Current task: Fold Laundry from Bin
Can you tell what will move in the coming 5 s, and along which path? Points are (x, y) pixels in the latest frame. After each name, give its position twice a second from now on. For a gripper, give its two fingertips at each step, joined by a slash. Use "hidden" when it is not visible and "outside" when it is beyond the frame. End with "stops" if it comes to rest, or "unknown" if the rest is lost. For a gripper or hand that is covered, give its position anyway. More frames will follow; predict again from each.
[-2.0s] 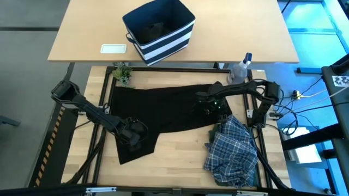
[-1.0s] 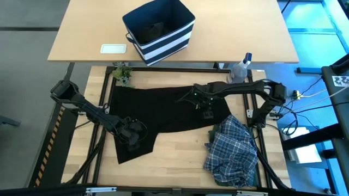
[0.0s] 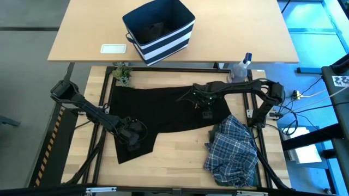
robot's left gripper: (136, 133)/(138, 138) (136, 133)/(138, 138) (136, 133)/(138, 138) (136, 133)/(138, 138) (136, 133)/(138, 138) (136, 133)/(138, 138) (137, 133)/(138, 139) (137, 132)/(139, 137) (137, 131)/(139, 137) (141, 130)/(143, 136) (155, 125)/(157, 132)
robot's right gripper: (201, 111)/(200, 107) (201, 113)/(200, 108) (206, 111)/(206, 110) (220, 117)/(220, 117) (230, 121)/(230, 121) (230, 117)/(230, 113) (200, 113)/(200, 108) (203, 124)/(202, 119) (210, 119)/(209, 115) (214, 116)/(214, 116) (210, 110)/(210, 110)

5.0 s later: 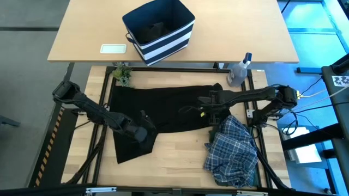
black t-shirt: (160, 115) (160, 115) (160, 115) (160, 115) (160, 115) (160, 115) (160, 118) (159, 121) (159, 125) (159, 128) (159, 131)
robot's left gripper: (155, 125)/(157, 132) (157, 122)/(159, 131) (151, 119)/(154, 127) (154, 120)/(157, 128) (155, 119)/(159, 126) (149, 117)/(154, 124) (152, 121)/(153, 124) (151, 125)/(151, 125) (150, 139)/(150, 139) (153, 147)/(153, 147) (148, 152)/(147, 155)
robot's right gripper: (210, 110)/(210, 110) (210, 100)/(210, 100) (210, 96)/(210, 96) (211, 96)/(211, 96) (212, 95)/(212, 95) (211, 95)/(211, 95) (209, 93)/(209, 93) (213, 99)/(213, 99) (213, 111)/(213, 111) (215, 123)/(215, 122) (216, 126)/(215, 120)

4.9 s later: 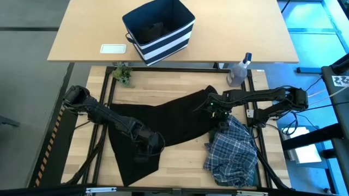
black t-shirt: (159, 131) (159, 131) (159, 131) (160, 130) (161, 129) (162, 129) (161, 129) (161, 129) (162, 129) (164, 129) (170, 127)
robot's left gripper: (149, 151)/(149, 154) (148, 132)/(148, 136) (145, 122)/(146, 126) (145, 122)/(146, 125) (140, 126)/(141, 130) (139, 129)/(140, 133) (140, 125)/(141, 129) (142, 124)/(143, 127) (141, 130)/(142, 132) (144, 137)/(145, 140) (155, 141)/(155, 143)
robot's right gripper: (216, 125)/(215, 121) (211, 118)/(211, 112) (205, 92)/(207, 89) (207, 89)/(207, 89) (212, 84)/(212, 83) (215, 81)/(215, 81) (204, 76)/(204, 75) (179, 100)/(179, 99) (179, 116)/(179, 115) (195, 110)/(195, 109) (191, 95)/(192, 94)

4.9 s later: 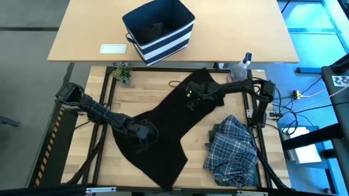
robot's left gripper: (153, 140)/(153, 143) (157, 135)/(157, 138) (143, 140)/(143, 142) (140, 151)/(139, 153) (147, 171)/(144, 175) (152, 173)/(147, 179) (154, 169)/(151, 173) (153, 170)/(153, 170) (154, 163)/(154, 163) (156, 160)/(156, 160) (157, 158)/(157, 158)
robot's right gripper: (192, 98)/(193, 98) (188, 91)/(189, 90) (181, 111)/(181, 111) (178, 112)/(178, 111) (178, 113)/(178, 112) (177, 113)/(177, 113) (176, 116)/(177, 115) (177, 124)/(177, 124) (180, 149)/(180, 148) (185, 171)/(179, 162) (180, 164)/(176, 153)

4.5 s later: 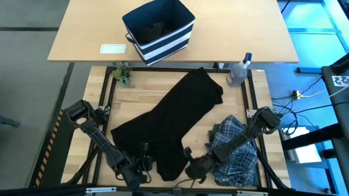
black t-shirt: (169, 125) (169, 123) (169, 121) (169, 120) (169, 118) (170, 117) stops
robot's left gripper: (156, 160)/(156, 160) (157, 158)/(157, 158) (155, 159)/(155, 159) (147, 163)/(147, 163) (142, 158)/(142, 158) (142, 154)/(142, 155) (139, 148)/(140, 152) (136, 141)/(137, 145) (151, 147)/(152, 151) (157, 143)/(157, 147) (154, 135)/(155, 139)
robot's right gripper: (185, 171)/(179, 162) (180, 164)/(176, 153) (177, 154)/(176, 150) (174, 139)/(174, 139) (164, 126)/(164, 126) (164, 123)/(164, 123) stops

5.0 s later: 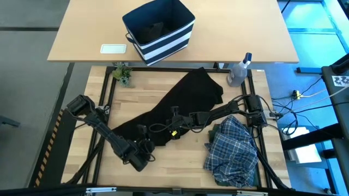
robot's left gripper: (154, 135)/(155, 139) (138, 121)/(139, 124) (146, 137)/(146, 141) (151, 151)/(151, 154) (157, 142)/(157, 145) (150, 131)/(150, 134) (138, 123)/(139, 126) (136, 123)/(137, 126) (138, 134)/(139, 137) (125, 145)/(126, 149) (124, 138)/(124, 142)
robot's right gripper: (165, 122)/(165, 121) (165, 122)/(165, 121) (165, 122)/(165, 121) (165, 122)/(165, 121) (164, 122)/(164, 120) (166, 120)/(166, 115) (168, 119)/(168, 114) (177, 112)/(178, 107) (181, 116)/(182, 110) (169, 128)/(169, 122) (180, 126)/(180, 124)

